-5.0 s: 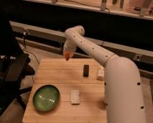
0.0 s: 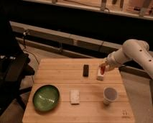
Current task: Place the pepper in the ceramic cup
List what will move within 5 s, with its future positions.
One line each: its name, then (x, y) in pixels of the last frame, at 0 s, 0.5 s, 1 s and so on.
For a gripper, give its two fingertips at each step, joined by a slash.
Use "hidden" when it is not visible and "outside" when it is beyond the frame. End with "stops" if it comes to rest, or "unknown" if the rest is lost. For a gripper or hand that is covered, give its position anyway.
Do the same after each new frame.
red pepper: (103, 69) (103, 71) (104, 73) (105, 74) (106, 76) (106, 77) (107, 79) (108, 80) (109, 82) (109, 83) (110, 85)
robot's right gripper: (103, 70)/(99, 68) (106, 72)/(103, 70) (109, 75)/(105, 72) (111, 77)/(107, 74) (112, 79)/(108, 76) (112, 80)/(109, 77) (112, 82)/(109, 78) (112, 83)/(109, 80) (112, 84)/(109, 80) stops

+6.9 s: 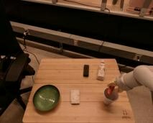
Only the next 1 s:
red pepper: (110, 90) (111, 93) (111, 94)
robot's right gripper: (113, 90)/(109, 86) (116, 96)/(108, 87) (120, 98)/(106, 84)

